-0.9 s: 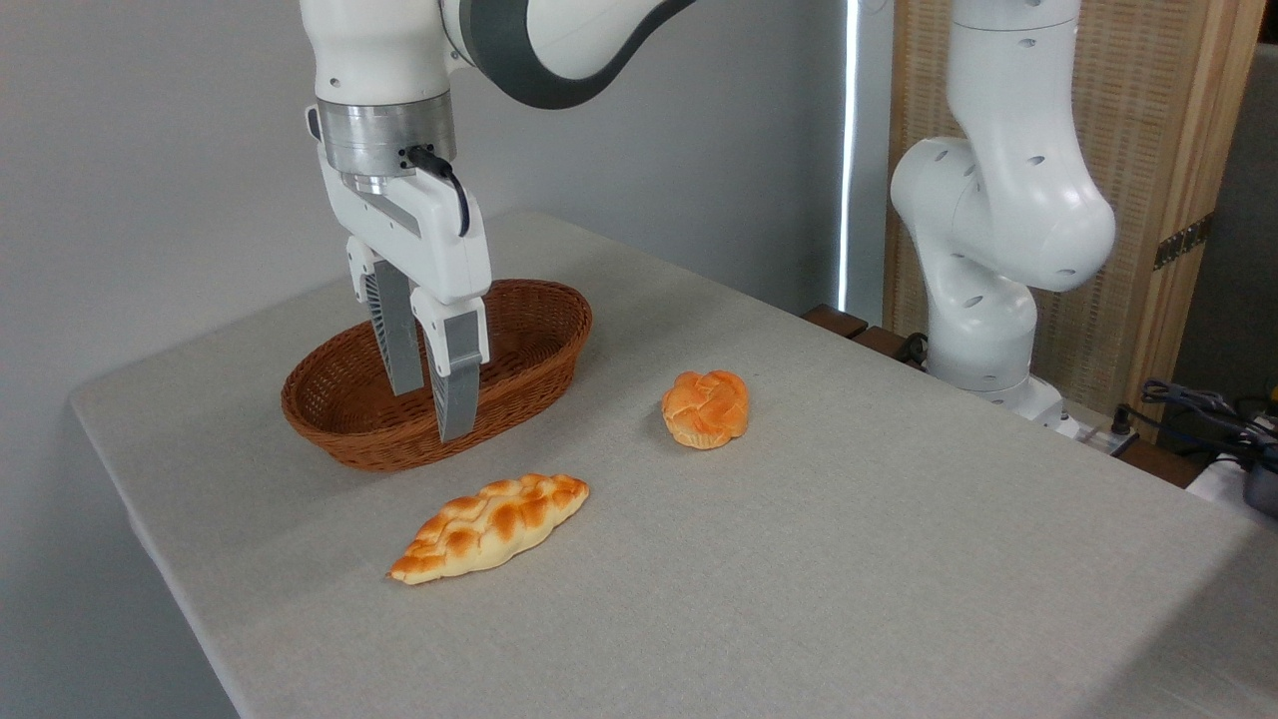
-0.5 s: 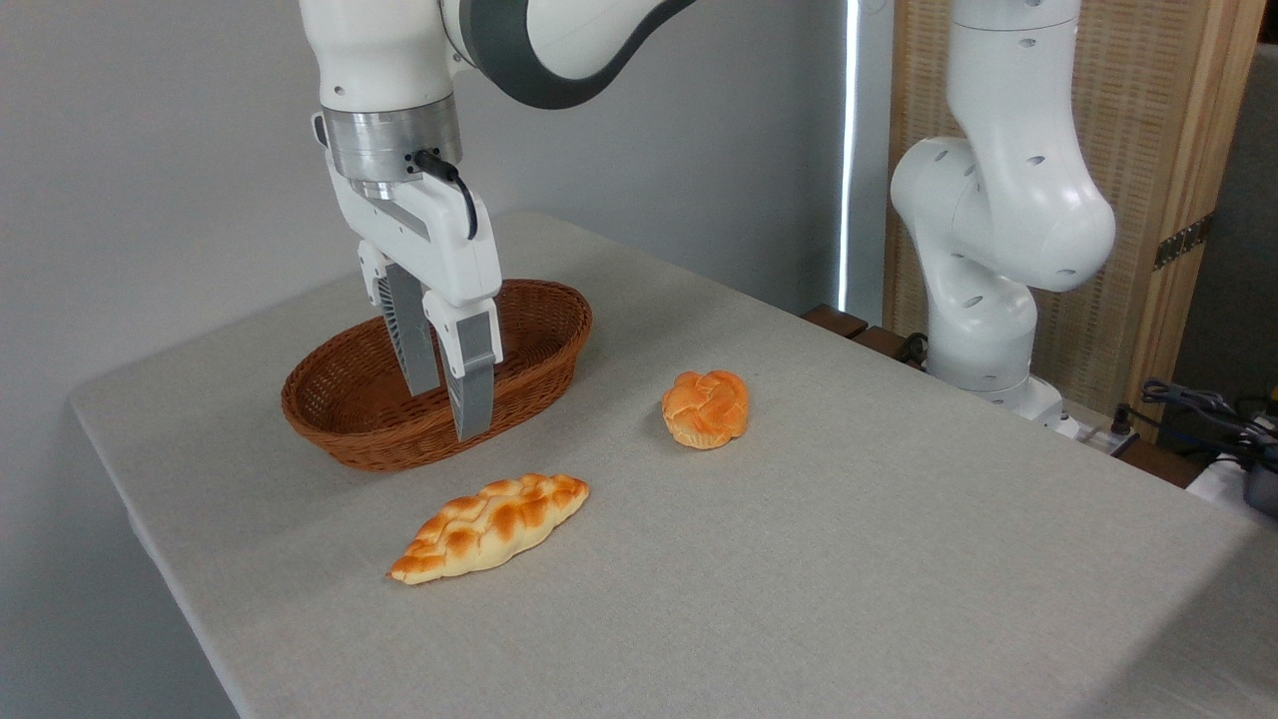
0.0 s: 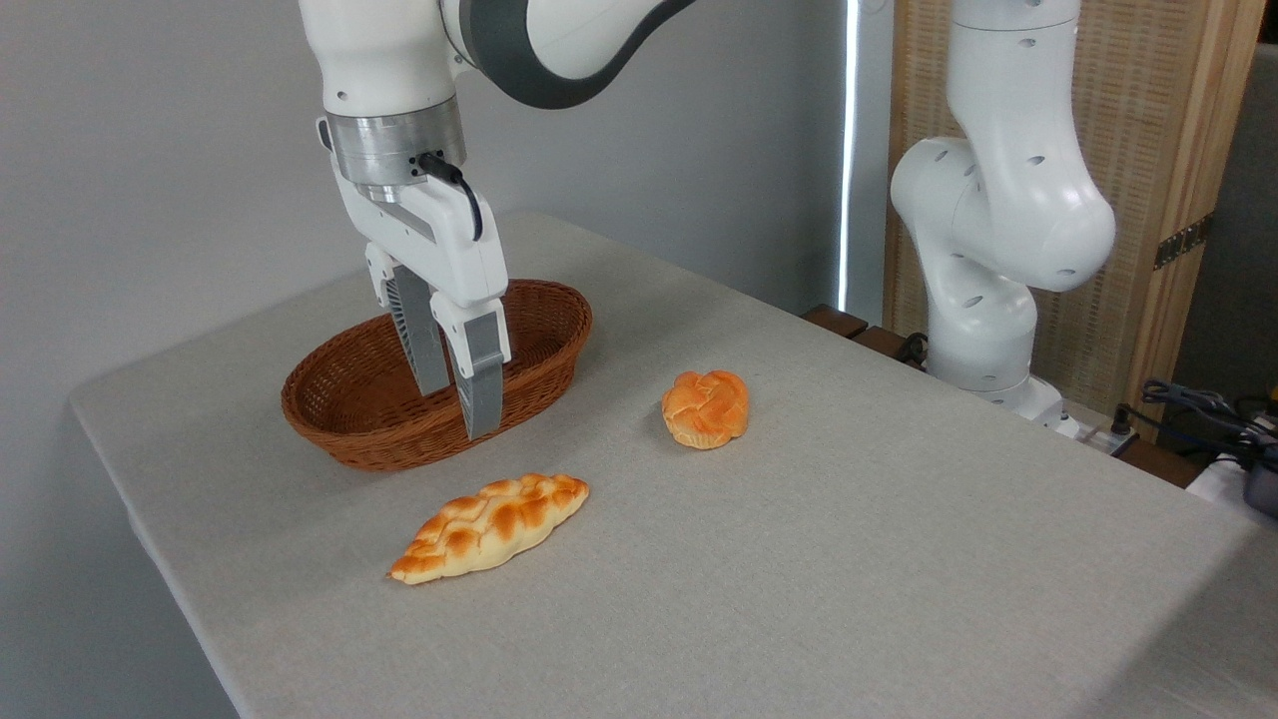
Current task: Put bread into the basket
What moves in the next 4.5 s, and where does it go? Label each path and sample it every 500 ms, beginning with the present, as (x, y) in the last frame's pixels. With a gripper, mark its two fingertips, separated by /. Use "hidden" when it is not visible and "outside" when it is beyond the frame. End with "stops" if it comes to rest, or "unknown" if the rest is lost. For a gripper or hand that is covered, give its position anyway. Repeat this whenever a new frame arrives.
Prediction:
long braided bread: (489, 527) (489, 527) (486, 525) (470, 516) (462, 511) (448, 510) (434, 491) (422, 446) (410, 400) (398, 385)
robot gripper: (433, 391)/(483, 435) (473, 417)/(523, 459) (476, 487)/(526, 535) (456, 515)/(504, 567) (450, 512)/(496, 561) (435, 504)/(468, 540) (418, 475)/(443, 502) (398, 414)/(421, 439) (379, 354)/(400, 376) (369, 357)/(410, 395)

